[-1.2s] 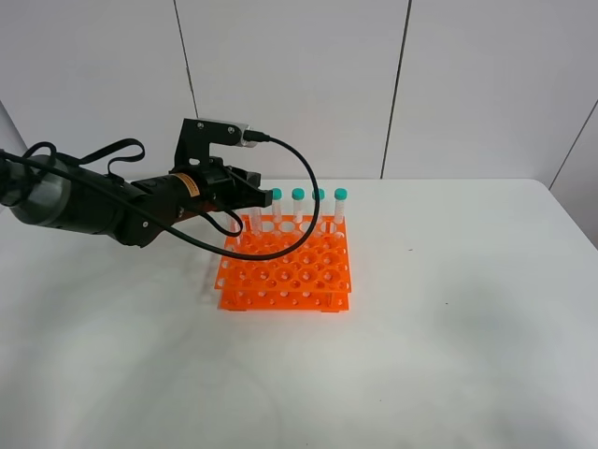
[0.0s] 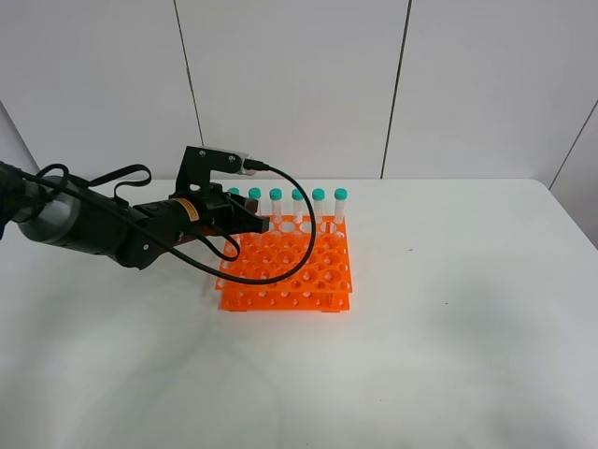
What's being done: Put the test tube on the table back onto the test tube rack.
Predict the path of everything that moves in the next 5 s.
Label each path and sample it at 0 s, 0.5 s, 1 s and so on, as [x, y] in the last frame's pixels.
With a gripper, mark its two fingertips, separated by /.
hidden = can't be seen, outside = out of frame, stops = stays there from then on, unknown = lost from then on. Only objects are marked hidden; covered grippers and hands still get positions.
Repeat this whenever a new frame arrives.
black robot gripper: [267, 224]/[257, 206] [268, 225]/[257, 206] [270, 221]/[259, 203] [270, 222]/[259, 204] [272, 226]/[260, 207] [272, 226]/[261, 207] [272, 226]/[261, 208] [273, 226]/[265, 209] [271, 215]/[264, 199] [240, 193]/[233, 179] [177, 174]/[169, 164]

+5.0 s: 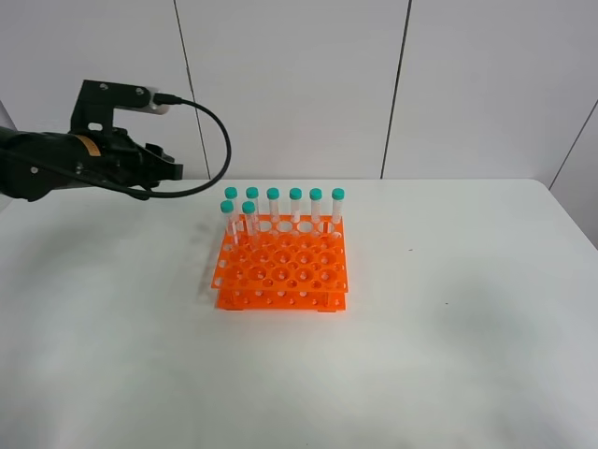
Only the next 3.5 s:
black robot gripper: [181, 172]/[173, 162] [143, 194]/[133, 187] [133, 203]/[124, 195] outside outside outside outside outside

